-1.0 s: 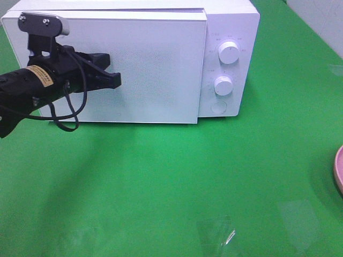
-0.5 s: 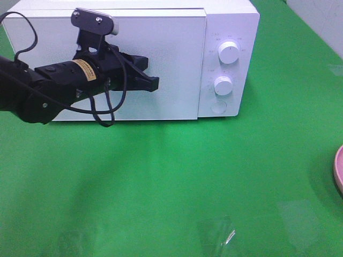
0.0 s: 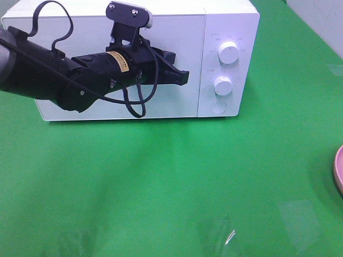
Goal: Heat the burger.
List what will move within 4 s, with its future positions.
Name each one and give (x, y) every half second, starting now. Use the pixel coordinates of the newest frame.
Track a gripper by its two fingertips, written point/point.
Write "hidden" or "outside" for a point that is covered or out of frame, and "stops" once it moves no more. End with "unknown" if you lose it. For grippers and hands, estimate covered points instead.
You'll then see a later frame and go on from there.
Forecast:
black robot gripper: (188, 78)/(175, 57) (197, 88)/(192, 71) (156, 138)/(159, 108) (66, 147)/(72, 108) outside outside outside outside outside

